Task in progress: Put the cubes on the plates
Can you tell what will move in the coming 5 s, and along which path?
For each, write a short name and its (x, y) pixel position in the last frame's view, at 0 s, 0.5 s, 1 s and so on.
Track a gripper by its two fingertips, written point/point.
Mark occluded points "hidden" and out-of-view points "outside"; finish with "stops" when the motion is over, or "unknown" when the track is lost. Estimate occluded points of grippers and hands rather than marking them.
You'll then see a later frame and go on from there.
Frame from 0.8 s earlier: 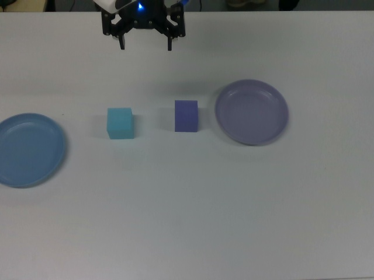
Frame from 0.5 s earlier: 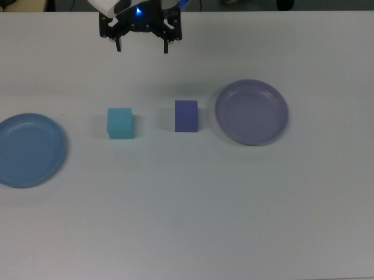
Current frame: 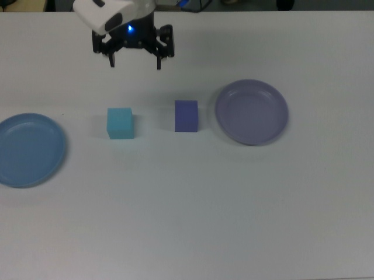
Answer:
light blue cube: (120, 124) (120, 124) (120, 124) (118, 124) (96, 123) (43, 124) (36, 138) (35, 152) stops
gripper: (114, 65)/(156, 68) (107, 106)/(146, 108) (107, 114)/(141, 116) (103, 117)/(133, 119) (90, 114)/(112, 117) (38, 114)/(59, 120) (16, 131)/(36, 138) (11, 128)/(41, 139) (18, 118)/(51, 129) (89, 106)/(126, 110) (167, 98)/(201, 97)

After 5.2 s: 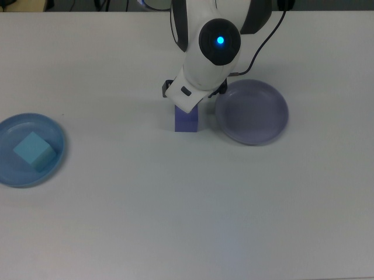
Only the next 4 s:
purple cube: (186, 116) (186, 116) (182, 117) (206, 94) (250, 86) (260, 107) (257, 114) stops
gripper: (174, 97)/(207, 95) (166, 110)/(198, 110) (169, 113)/(193, 114) (187, 93)/(209, 93) (242, 80)/(261, 76) (247, 97)/(268, 91) (219, 79)/(252, 79) (133, 5)/(176, 17) (110, 25)/(155, 32)

